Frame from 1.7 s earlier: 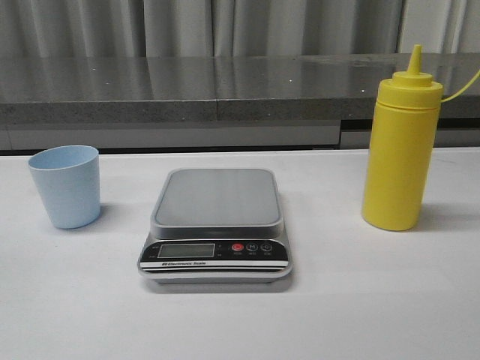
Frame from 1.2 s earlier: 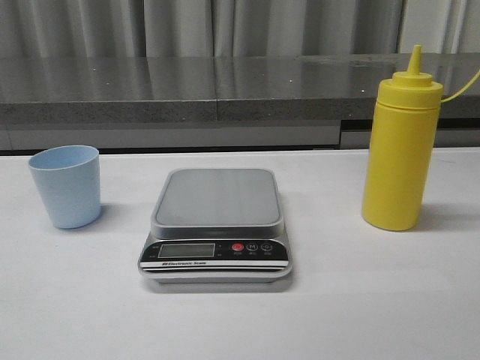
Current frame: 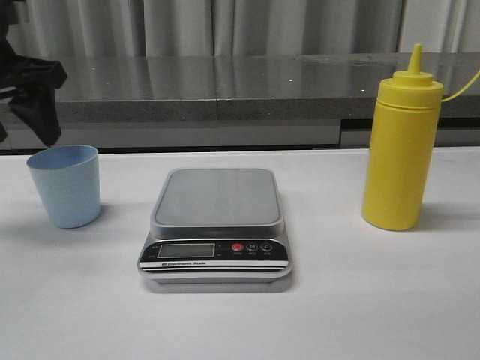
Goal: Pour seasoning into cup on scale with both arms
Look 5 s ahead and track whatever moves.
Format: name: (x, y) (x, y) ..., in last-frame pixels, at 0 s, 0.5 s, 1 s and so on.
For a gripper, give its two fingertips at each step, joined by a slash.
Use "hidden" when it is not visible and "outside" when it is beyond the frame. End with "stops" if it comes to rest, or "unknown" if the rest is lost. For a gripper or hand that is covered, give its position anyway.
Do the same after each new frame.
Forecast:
light blue cup: (67, 185) (67, 185) (66, 182) (138, 112) (202, 140) (215, 157) stops
robot's left gripper: outside/(39, 141) (21, 183)/(59, 183) (39, 180)/(42, 180) (103, 94)/(106, 94) (195, 126)/(197, 126) (191, 141)/(205, 144) (186, 116)/(212, 120) (178, 35)/(200, 35) (102, 9)/(103, 9) outside outside

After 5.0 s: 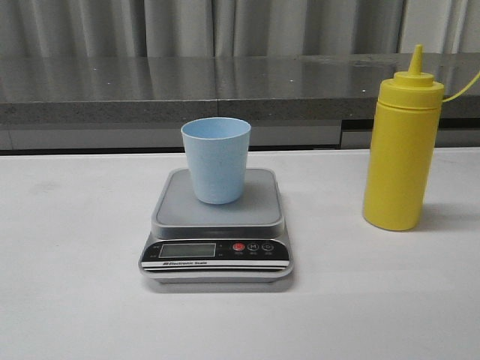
yellow squeeze bottle: (401, 151) (401, 151) (401, 151) (401, 151) (402, 150) (402, 149) (403, 148) (409, 134) (401, 97) (374, 75) (353, 89)
robot's right gripper: outside outside outside (454, 144)/outside (411, 156)/(470, 157) (378, 171)/(430, 171) (375, 172)/(418, 174) (376, 165)/(419, 168) (379, 126)/(417, 108) (378, 106)/(401, 69) (362, 122)/(372, 79)

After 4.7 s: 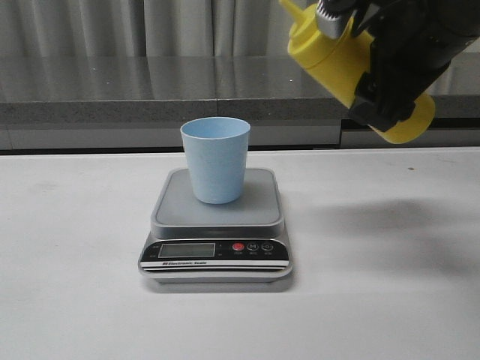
yellow squeeze bottle: (360, 74) (343, 82) (331, 76) (330, 73) (347, 63) (387, 80) (425, 115) (410, 148) (410, 148) (415, 150) (415, 151)
robot's right gripper: (360, 112)/(378, 72) (353, 118)/(356, 73) (345, 92)/(335, 45) (340, 107)/(333, 61) (336, 87)/(365, 56) (366, 116)/(406, 104) (400, 140)/(445, 135) (385, 174)/(427, 169) (382, 174)/(426, 168) (390, 169)/(441, 163) (460, 153)/outside

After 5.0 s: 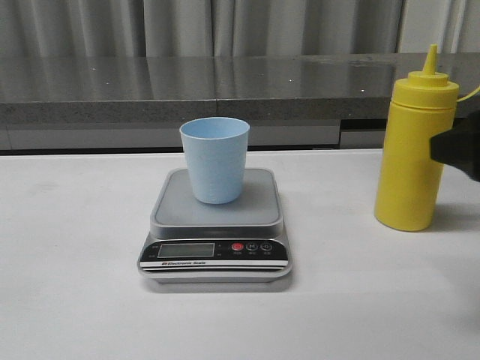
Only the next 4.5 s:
robot's right gripper: (460, 153)/outside outside outside outside outside outside stops

